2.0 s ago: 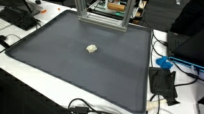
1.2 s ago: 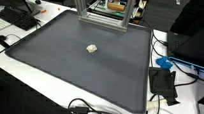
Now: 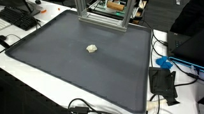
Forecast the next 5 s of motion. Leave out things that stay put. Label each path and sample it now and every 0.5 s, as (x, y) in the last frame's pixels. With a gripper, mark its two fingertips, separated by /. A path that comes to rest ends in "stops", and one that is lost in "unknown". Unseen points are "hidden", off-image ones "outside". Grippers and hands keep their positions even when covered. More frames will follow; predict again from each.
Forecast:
wooden roller with handle: (116, 5) (115, 3) (115, 2) (114, 1) (112, 2) (110, 2) (106, 8) (102, 19) (98, 30) (94, 37) (92, 41)
black gripper: outside outside outside outside outside outside outside outside (88, 13)/(104, 16) (87, 19)/(101, 22) (84, 25)/(99, 27)

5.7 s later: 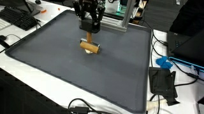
wooden roller with handle: (90, 44) (89, 45) (91, 42) (92, 41) (93, 40) (93, 40) (93, 40) (95, 40) (95, 41) (96, 42) (96, 45)
black gripper: (82, 27)/(97, 31) (82, 28)/(96, 31) (84, 26)/(98, 29) (85, 26)/(99, 29) (86, 26)/(100, 28) (84, 27)/(99, 27) (85, 27)/(100, 27) (87, 27)/(102, 27) (88, 28)/(103, 27) (88, 29)/(103, 29) (88, 30)/(104, 30)

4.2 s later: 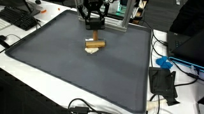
wooden roller with handle: (95, 41) (96, 43) (96, 46) (96, 47) (95, 42) (95, 40) (95, 42) (95, 44) (95, 48) (94, 52) (94, 49)
black gripper: (88, 28)/(103, 28) (88, 29)/(104, 29) (88, 31)/(104, 31) (89, 32)/(104, 32) (87, 28)/(103, 28) (87, 26)/(102, 26) (87, 27)/(102, 28) (88, 29)/(103, 30) (88, 32)/(104, 33) (87, 34)/(103, 36) (87, 32)/(103, 34)

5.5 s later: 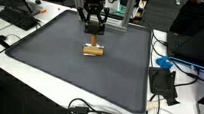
wooden roller with handle: (93, 48) (94, 45) (94, 42) (95, 40) (96, 40) (94, 44) (93, 48) (93, 47) (95, 42) (96, 39) (96, 36)
black gripper: (86, 31)/(102, 33) (87, 28)/(102, 31) (87, 26)/(102, 29) (89, 25)/(102, 28) (89, 24)/(102, 28) (87, 27)/(102, 30) (87, 30)/(102, 32) (86, 30)/(102, 31) (88, 26)/(102, 29) (89, 24)/(103, 27) (89, 21)/(103, 24)

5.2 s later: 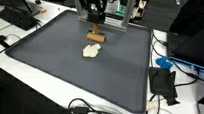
wooden roller with handle: (96, 35) (99, 21) (105, 9) (112, 7) (115, 5) stops
black gripper: (88, 19)/(102, 22) (91, 3)/(105, 6) outside outside outside outside outside outside outside outside outside

